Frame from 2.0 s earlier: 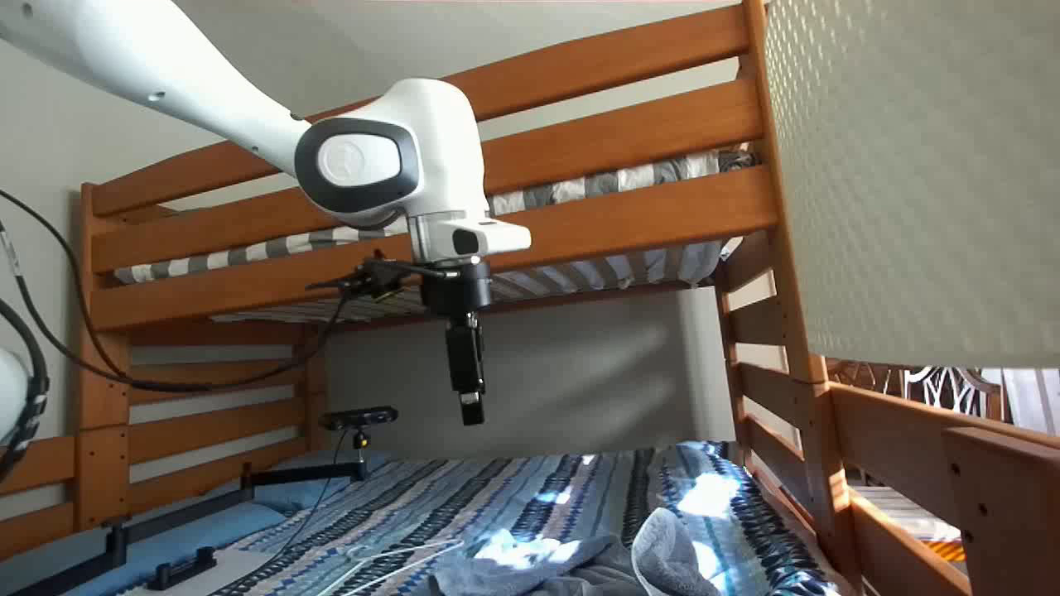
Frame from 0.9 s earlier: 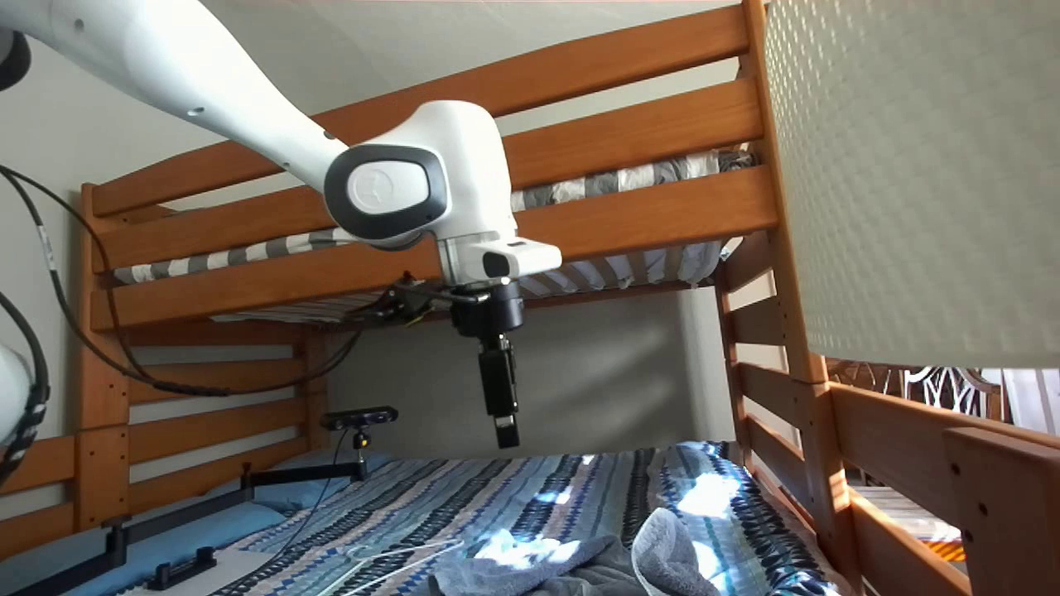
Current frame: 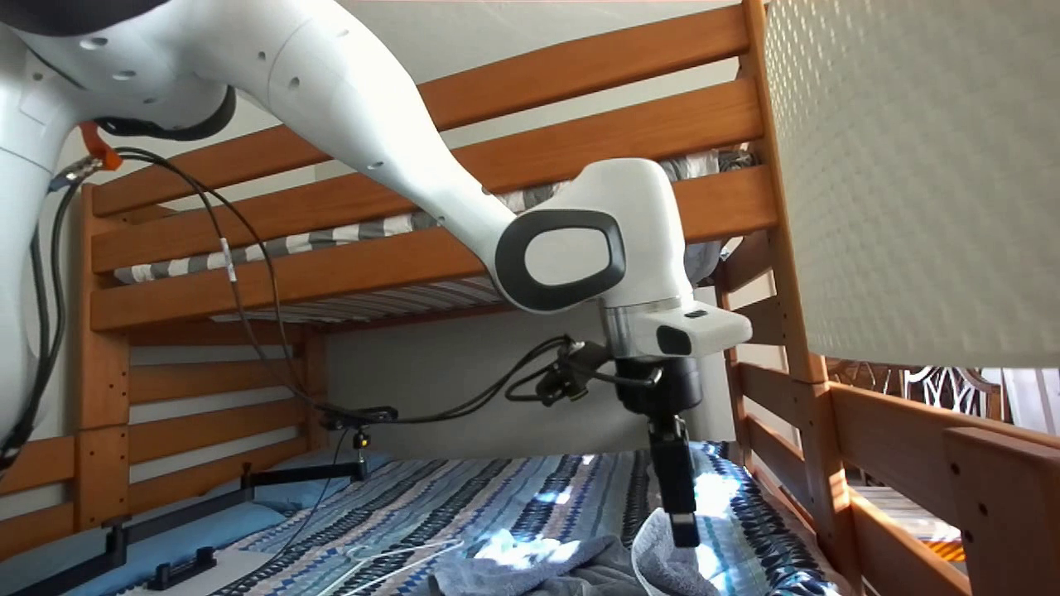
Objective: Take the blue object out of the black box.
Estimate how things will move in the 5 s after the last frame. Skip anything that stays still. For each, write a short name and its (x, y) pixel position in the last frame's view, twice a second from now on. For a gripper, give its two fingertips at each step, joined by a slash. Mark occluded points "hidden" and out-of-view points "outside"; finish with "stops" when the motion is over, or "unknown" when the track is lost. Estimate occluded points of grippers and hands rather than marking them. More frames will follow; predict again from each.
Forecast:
gripper: (688, 545)/(681, 496) outside/(790, 562) outside outside outside outside outside outside outside outside outside

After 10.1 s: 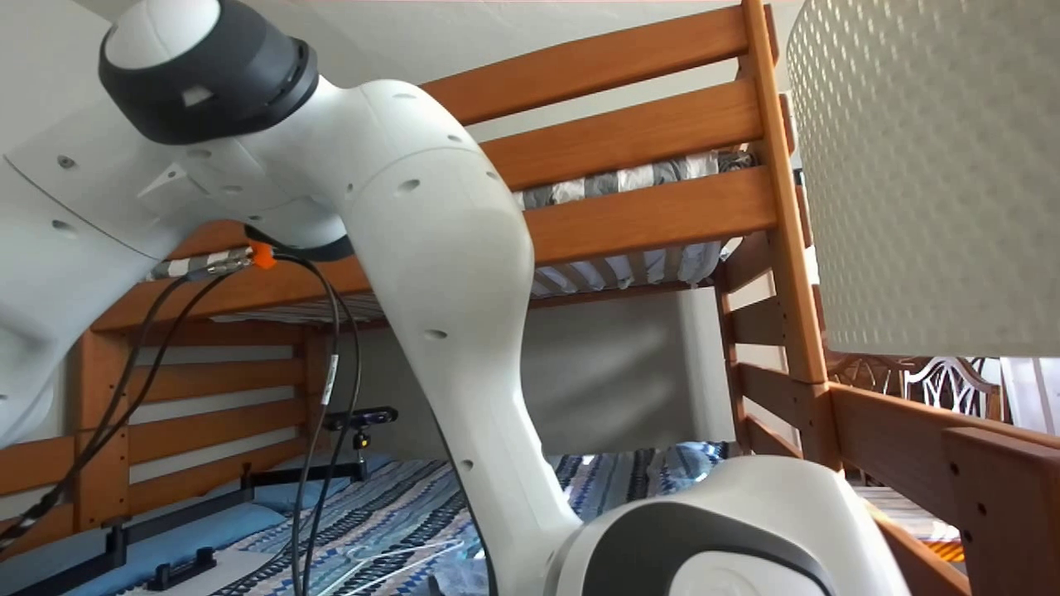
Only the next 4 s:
gripper: outside outside outside outside outside outside (561, 555)/(587, 511) (572, 515)/(566, 468) (573, 513)/(563, 465)

